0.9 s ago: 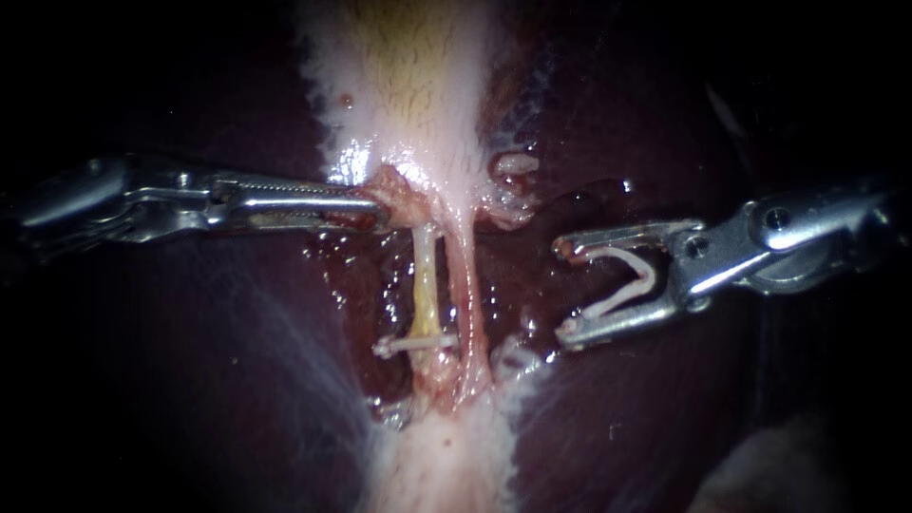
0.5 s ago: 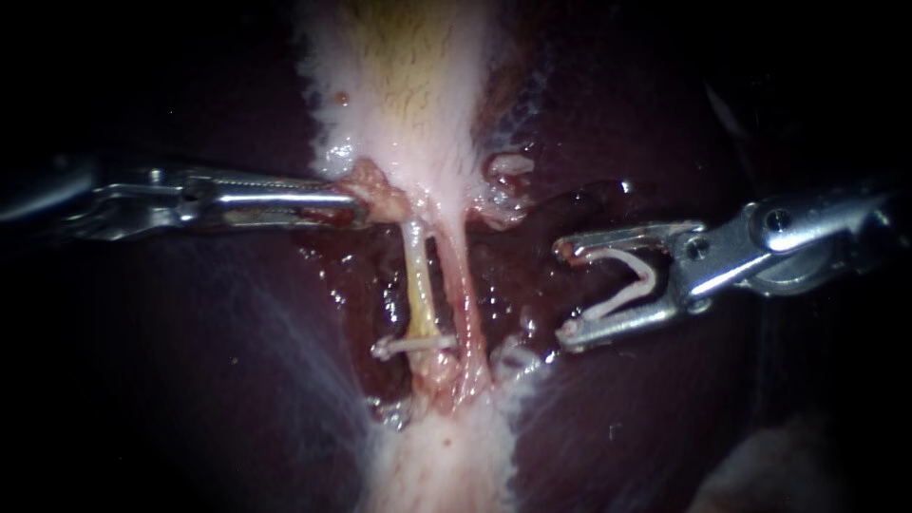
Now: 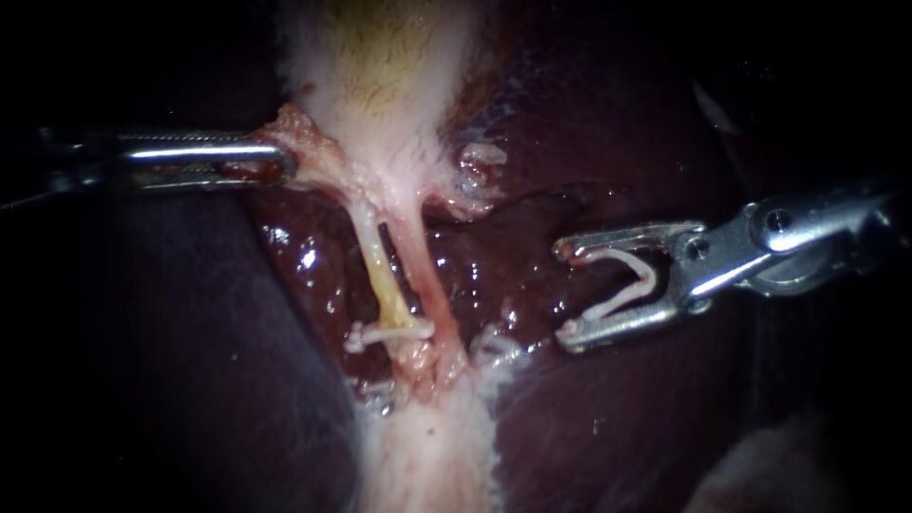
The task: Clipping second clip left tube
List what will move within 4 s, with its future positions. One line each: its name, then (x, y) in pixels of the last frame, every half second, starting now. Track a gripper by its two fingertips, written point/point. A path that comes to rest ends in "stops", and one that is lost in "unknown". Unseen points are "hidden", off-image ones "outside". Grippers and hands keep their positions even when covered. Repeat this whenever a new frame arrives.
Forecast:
white surgical clip: (621, 282) (546, 315) (463, 316) (449, 314) (412, 326) (392, 354) (385, 368) (379, 378) (376, 383)
gallbladder with tubes: (385, 143) (388, 148) (388, 148) (388, 148) (389, 149) (390, 151) (391, 154) stops
left gripper: (294, 157)/(289, 174) (301, 167)/(296, 184) (302, 168)/(298, 185) (303, 169)/(299, 185) stops
right gripper: (556, 248)/(559, 339) (484, 281)/(477, 365) (414, 284)/(401, 366) (406, 283)/(395, 359) (370, 298)/(361, 370) (345, 321)/(337, 397) (336, 344)/(332, 402) (330, 366)/(329, 400) (326, 379)/(328, 399)

